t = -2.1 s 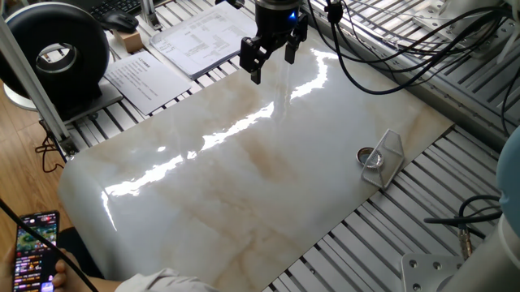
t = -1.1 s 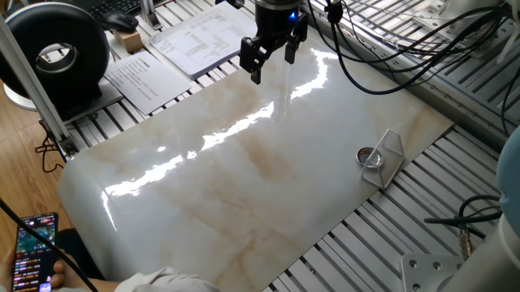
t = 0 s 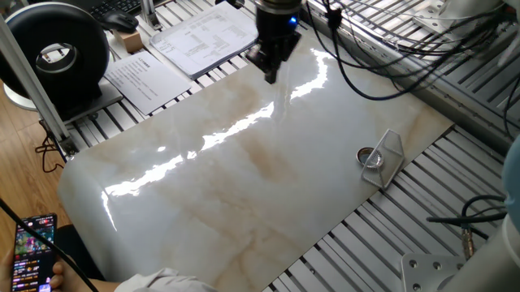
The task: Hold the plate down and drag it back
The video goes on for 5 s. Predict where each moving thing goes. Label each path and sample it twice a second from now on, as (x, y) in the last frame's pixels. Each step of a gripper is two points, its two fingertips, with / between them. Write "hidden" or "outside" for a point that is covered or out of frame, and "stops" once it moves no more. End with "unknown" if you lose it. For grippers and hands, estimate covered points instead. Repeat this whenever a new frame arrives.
gripper: (269, 81)/(270, 81) (291, 91)/(291, 91) (290, 99)/(307, 85) (301, 102)/(318, 87) (311, 112)/(328, 99) (321, 123)/(336, 113) (330, 133)/(345, 124) (338, 140)/(353, 131) (339, 141)/(354, 133) (339, 142)/(353, 133) (340, 138)/(355, 129)

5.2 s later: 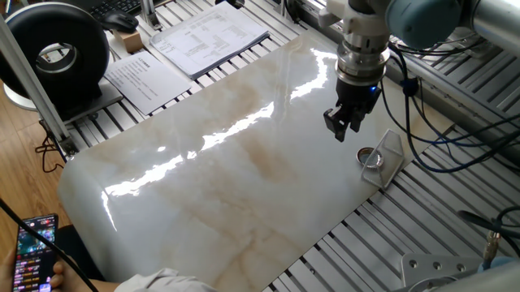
gripper: (340, 138)/(354, 129) (339, 139)/(353, 129) (340, 146)/(354, 136) (342, 151)/(356, 141) (341, 154)/(354, 144) (344, 155)/(356, 145) (346, 160)/(358, 149) (352, 162)/(364, 151) stops

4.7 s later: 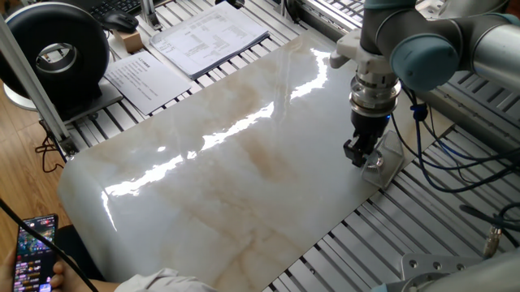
small round metal plate: (370, 157) (370, 157) (370, 157) (364, 155) (358, 154) (350, 152) (329, 148) (319, 145) (312, 144) (301, 144) (291, 142)
gripper: (356, 164)/(367, 153) (357, 163)/(367, 153) (359, 163)/(369, 154) (355, 165)/(365, 156) (353, 161)/(354, 160) (338, 153)/(339, 153) (318, 148)/(318, 148) (309, 145)/(310, 144) (312, 145)/(312, 145) (296, 145)/(296, 145) (286, 142)/(286, 142)

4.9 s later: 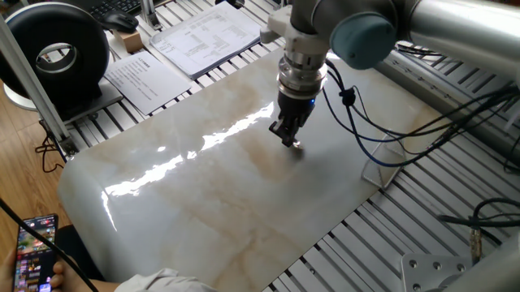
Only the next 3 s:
small round metal plate: (292, 142) (289, 140) (283, 138) (269, 135) (254, 135) (239, 137) (227, 138)
gripper: (287, 143)/(287, 143) (287, 142)/(287, 141) (276, 137)/(276, 137) (264, 134)/(265, 133) (248, 136)/(248, 135) (230, 138)/(230, 138) (210, 149)/(225, 133)

